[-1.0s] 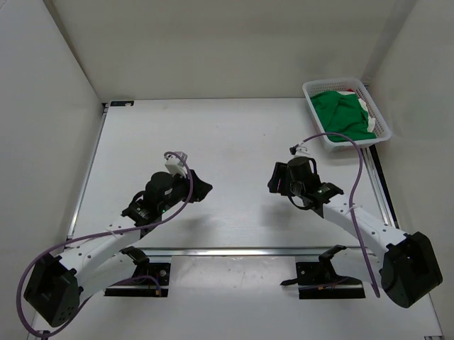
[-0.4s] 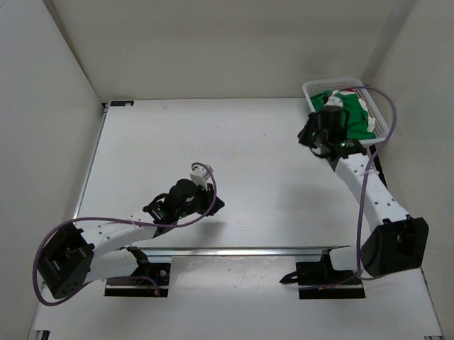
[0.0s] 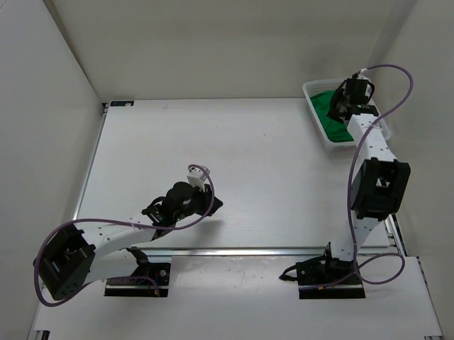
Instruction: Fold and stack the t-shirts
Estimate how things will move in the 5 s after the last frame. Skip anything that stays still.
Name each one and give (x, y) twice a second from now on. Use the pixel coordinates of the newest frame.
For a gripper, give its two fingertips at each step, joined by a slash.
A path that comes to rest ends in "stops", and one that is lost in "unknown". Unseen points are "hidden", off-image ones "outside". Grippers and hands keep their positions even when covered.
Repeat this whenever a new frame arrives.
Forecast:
green t-shirt: (343, 115) (343, 115) (343, 115) (341, 113) (315, 82) (238, 157) (233, 188) (232, 191) (232, 191) (234, 191) (238, 174)
robot's left gripper: (221, 201)/(223, 202) (223, 203)/(226, 204) (223, 202)/(226, 203) (221, 201)/(224, 202) (212, 188)/(215, 189) (190, 176)/(195, 175) (182, 183)/(187, 181) (185, 203)/(195, 200) (190, 202)/(195, 201) (196, 195)/(196, 195) (192, 164)/(198, 161)
robot's right gripper: (331, 113)/(333, 114) (330, 106)/(338, 110) (327, 105)/(332, 107) (329, 99)/(329, 99) (313, 23)/(313, 23) (306, 72)/(306, 72) (267, 97)/(275, 100) (278, 179)/(282, 181) (276, 194)/(285, 199) (280, 190)/(280, 190) (291, 190)/(295, 192)

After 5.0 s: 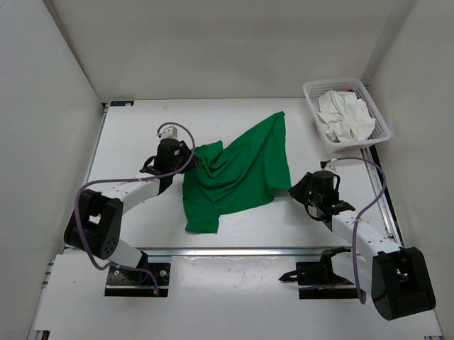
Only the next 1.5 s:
robot's left gripper: (193, 162)/(199, 159) (178, 199)/(188, 195) (191, 190)/(191, 190) (163, 173)/(163, 173)

